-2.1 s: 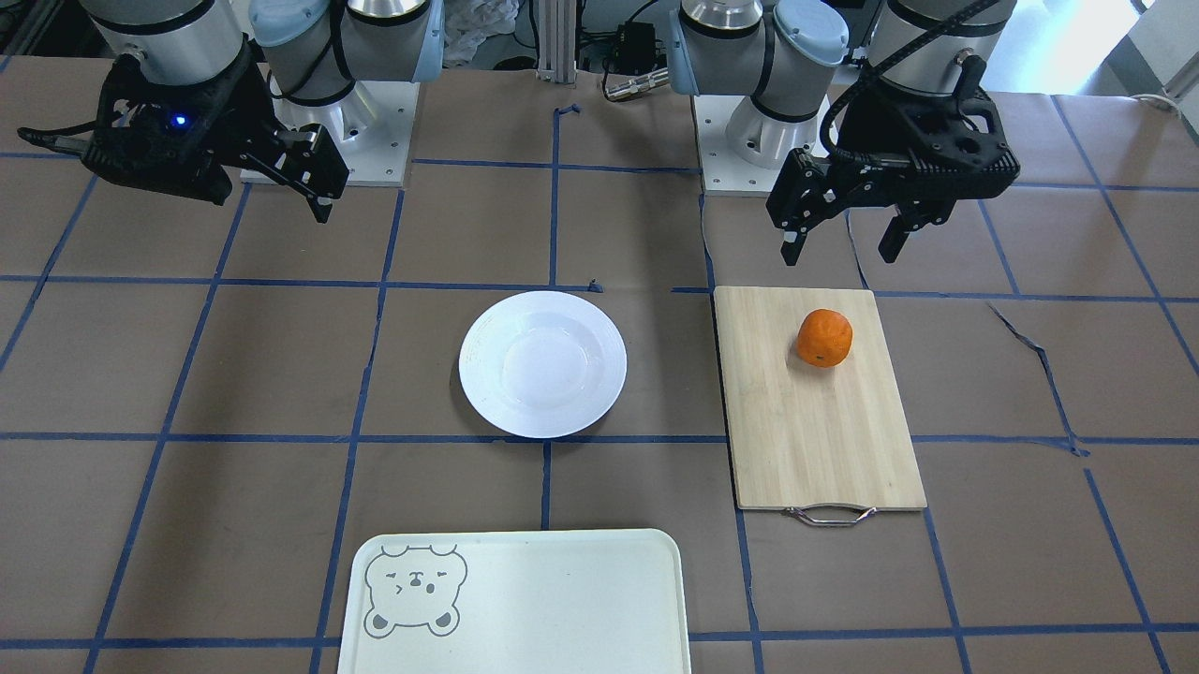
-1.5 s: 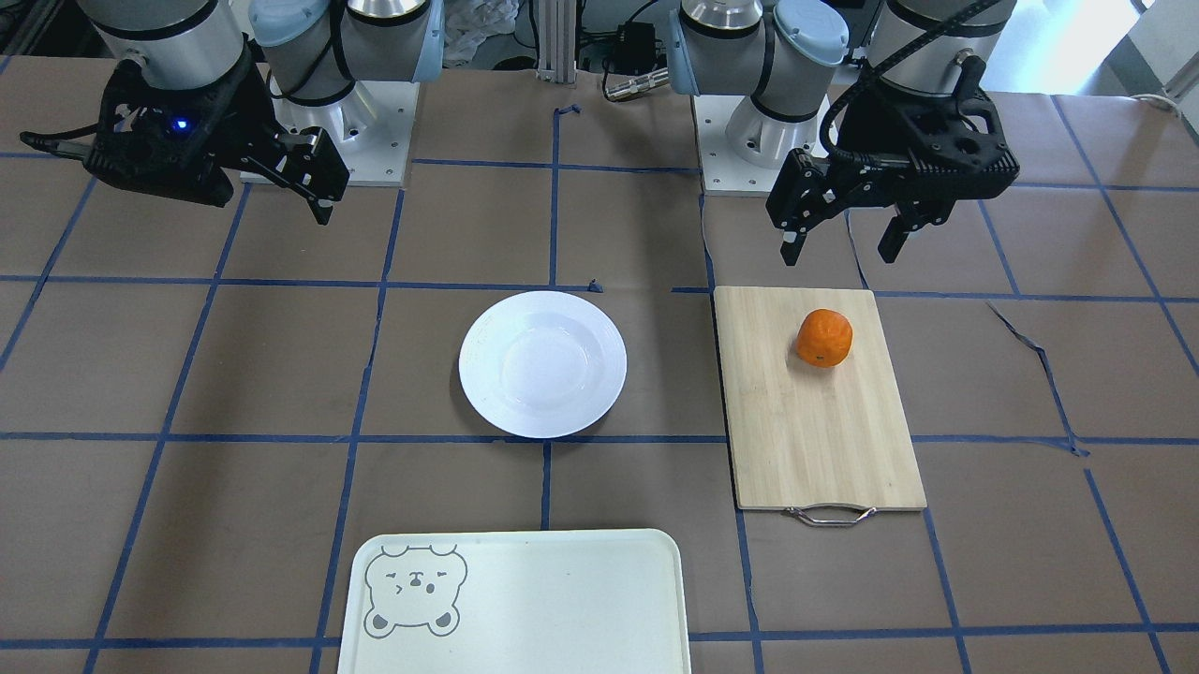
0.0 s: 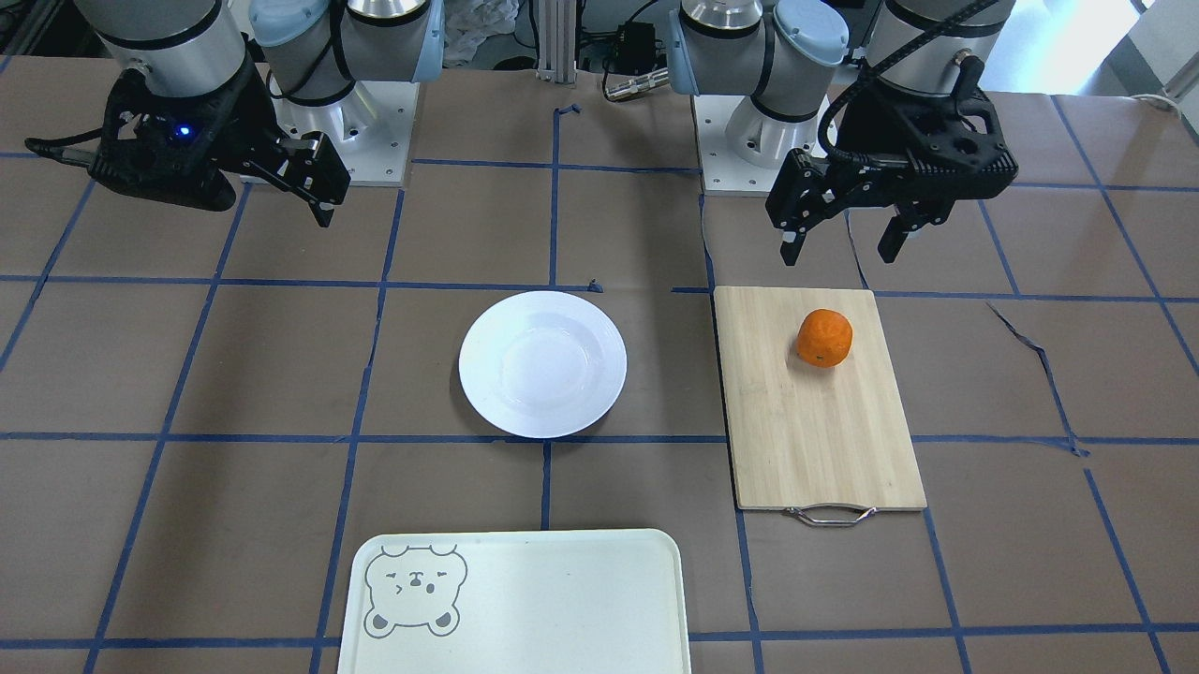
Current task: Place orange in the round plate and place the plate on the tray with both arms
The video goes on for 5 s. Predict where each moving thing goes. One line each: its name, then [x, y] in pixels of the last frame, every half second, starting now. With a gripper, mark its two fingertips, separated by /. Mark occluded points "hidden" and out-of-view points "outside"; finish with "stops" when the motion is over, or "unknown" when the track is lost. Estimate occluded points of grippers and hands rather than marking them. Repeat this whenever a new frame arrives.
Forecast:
orange: [824, 337] [824, 337] [824, 337] [824, 337] [824, 338] [824, 339] [775, 340] [678, 343] [582, 346] [553, 352] [543, 358]
robot's left gripper: [882, 254]/[792, 260] [882, 254]/[792, 260] [878, 256]/[792, 262] [866, 279]/[796, 287] [861, 299]/[796, 300] [862, 327]/[805, 325] [835, 337]/[788, 336] [711, 329]/[662, 333] [598, 326]/[553, 330] [572, 328]/[517, 330] [648, 322]/[577, 326]
robot's right gripper: [324, 220]/[231, 203] [325, 221]/[233, 205] [326, 221]/[234, 204] [327, 222]/[235, 205] [327, 223]/[236, 206] [326, 224]/[235, 207] [325, 224]/[233, 208] [324, 225]/[232, 209] [323, 237]/[232, 219] [313, 247]/[224, 227] [313, 264]/[225, 244]

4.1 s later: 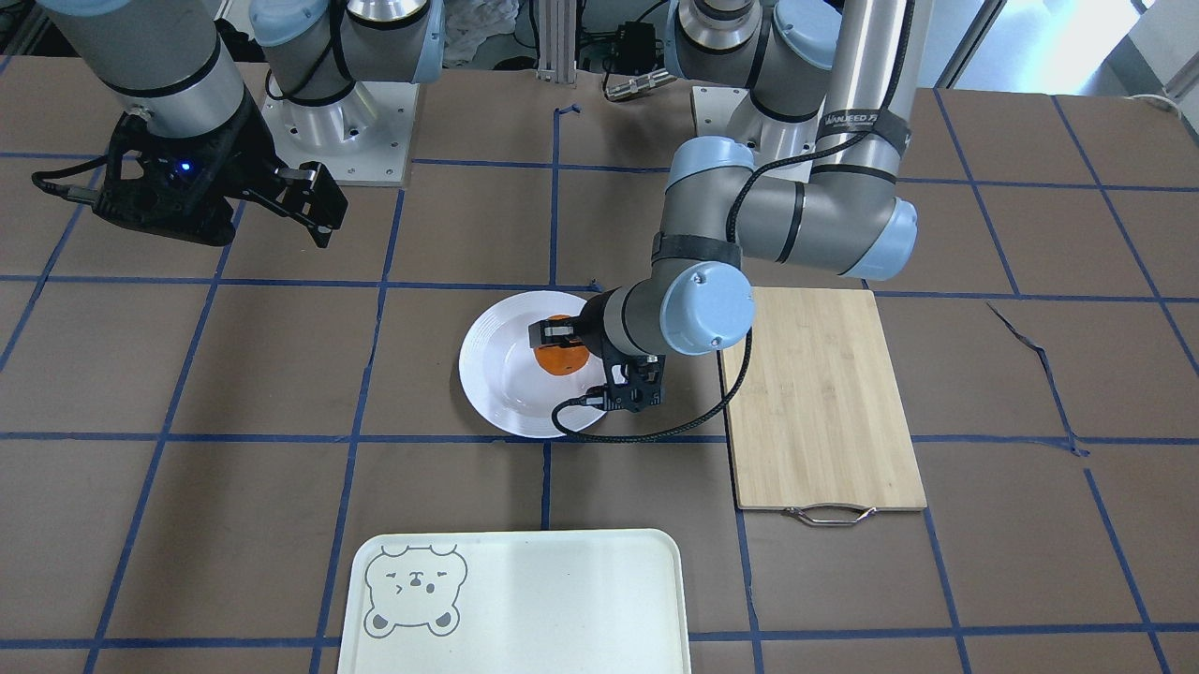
orange: [560, 346] [550, 353] [540, 359] [521, 358] [521, 358] [521, 359] [526, 370] [533, 383] [540, 396] [552, 400] [565, 402]
white round plate: [543, 363] [543, 363] [543, 363] [543, 363] [543, 363] [543, 363] [545, 366] [547, 370] [548, 374] [548, 381] [546, 389]
robot's left gripper: [585, 329]/[540, 332] [580, 329]/[517, 331] [678, 309]/[603, 311] [770, 245]/[676, 236] [839, 259]/[745, 255] [873, 257]/[778, 257] [875, 256]/[779, 256] [872, 248]/[777, 247] [864, 243]/[772, 242] stops
robot's right gripper: [322, 240]/[231, 222] [312, 249]/[223, 230] [317, 272]/[230, 253] [381, 341]/[304, 337] [441, 405]/[378, 411] [484, 405]/[426, 418] [511, 398]/[458, 415] [512, 402]/[465, 417] [503, 407]/[479, 414] [500, 409]/[478, 416] [496, 413]/[489, 416]

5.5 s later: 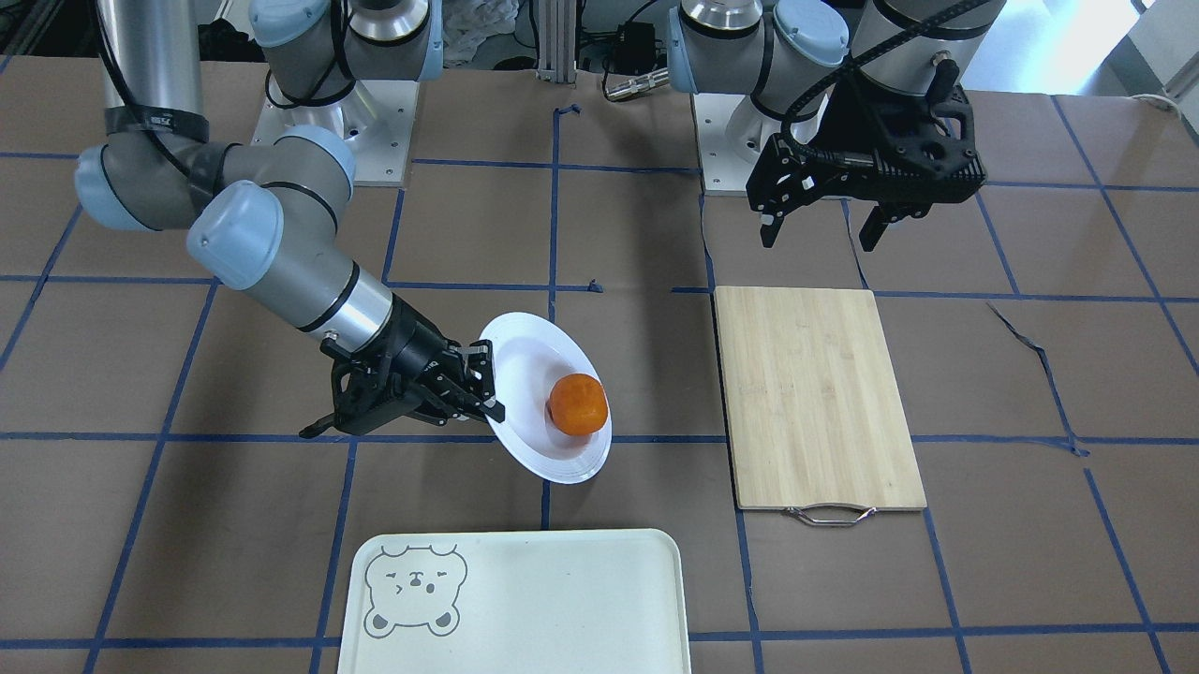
orange: [577, 404] [580, 408] [576, 482] [572, 564] [568, 633] [568, 636] [575, 632] [566, 629] stops
white round plate: [545, 397] [538, 402] [534, 470] [530, 544] [527, 607] stops
robot's right gripper: [501, 416]/[495, 419] [482, 423]/[477, 426] [444, 532]/[440, 534] [436, 652]/[433, 653] [448, 665]/[444, 666] [455, 667]/[452, 667] [464, 663]/[461, 664] [439, 672]/outside [384, 636]/[320, 633] [317, 465]/[232, 453] [295, 326]/[198, 309]

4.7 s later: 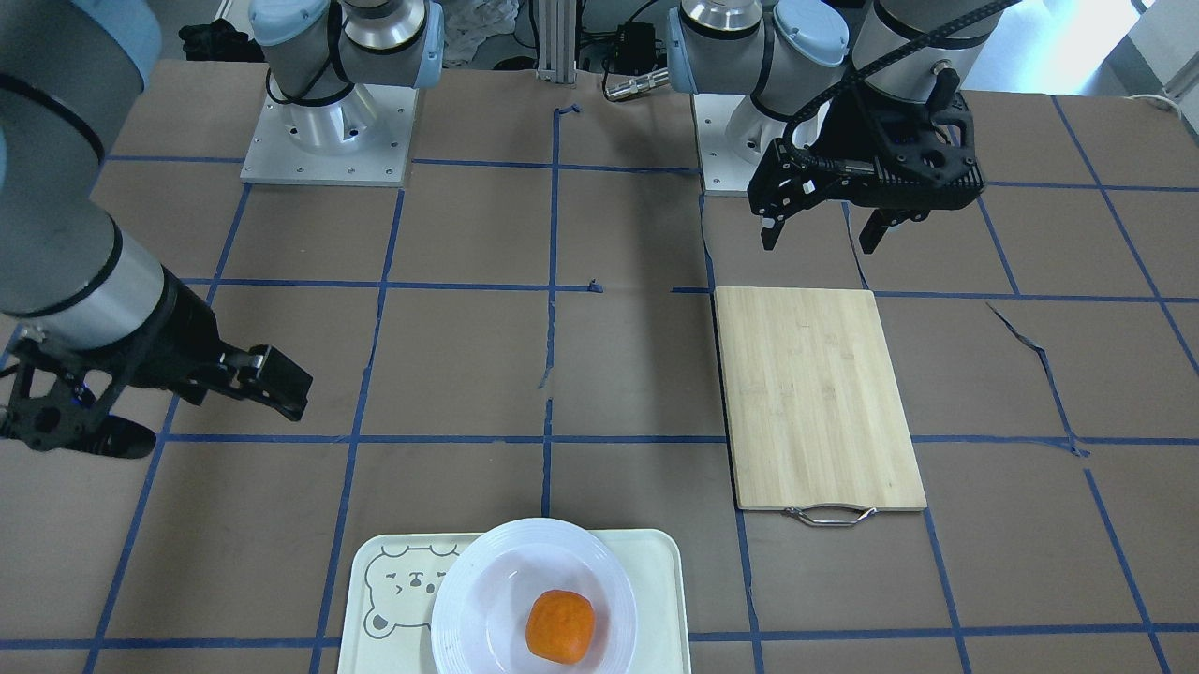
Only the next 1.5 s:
robot's right gripper: [298, 411]/[208, 396] [309, 308]/[211, 290] [326, 291]/[225, 282] [327, 265]/[225, 259]

